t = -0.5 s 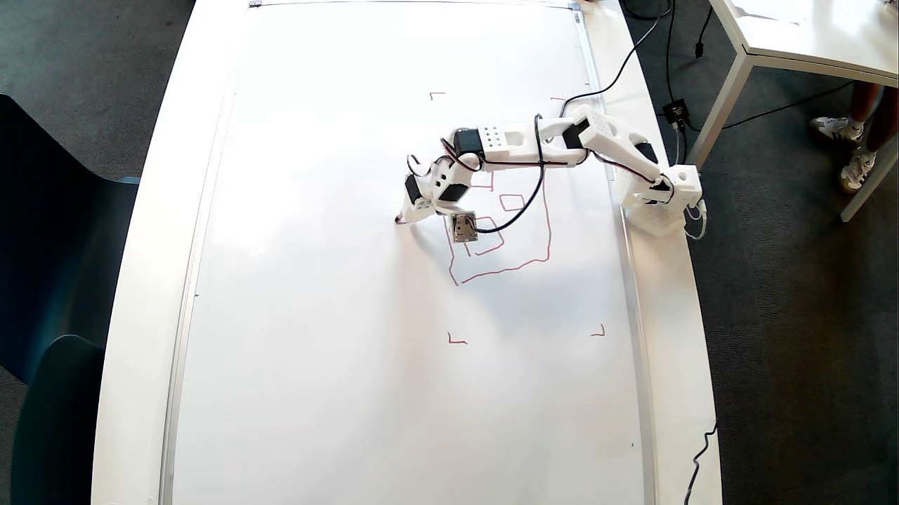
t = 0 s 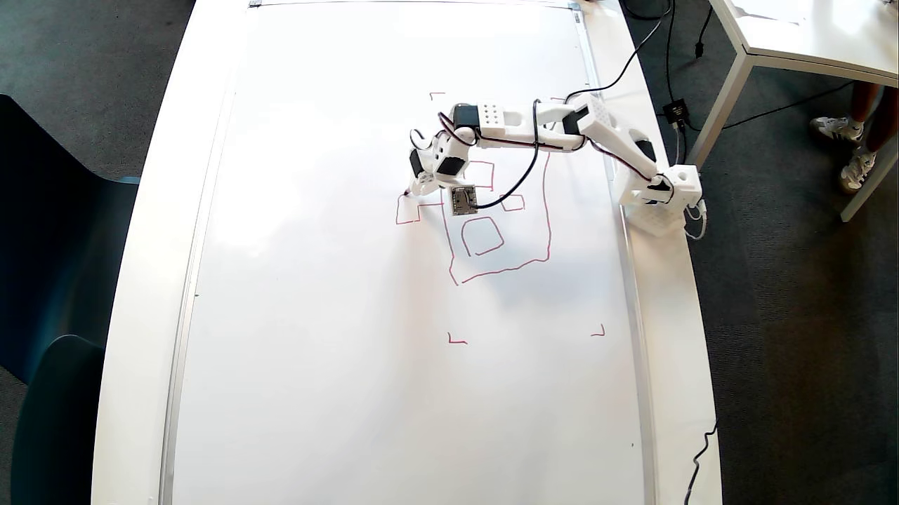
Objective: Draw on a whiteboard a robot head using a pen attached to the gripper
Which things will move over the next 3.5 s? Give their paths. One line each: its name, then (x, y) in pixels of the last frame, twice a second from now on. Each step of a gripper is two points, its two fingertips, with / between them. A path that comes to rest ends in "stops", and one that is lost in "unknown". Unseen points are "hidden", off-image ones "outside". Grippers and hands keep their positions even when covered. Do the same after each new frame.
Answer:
red marker pen: (420, 177) (428, 182) (435, 187) (459, 155) (481, 118) (527, 65) (617, 49) (669, 58)
gripper: (419, 201)/(419, 201) (435, 200)/(435, 200) (435, 213)/(435, 212) (429, 181)/(429, 180) (461, 145)/(461, 144) (515, 75)/(515, 75) (636, 42)/(636, 42) (713, 51)/(713, 50)

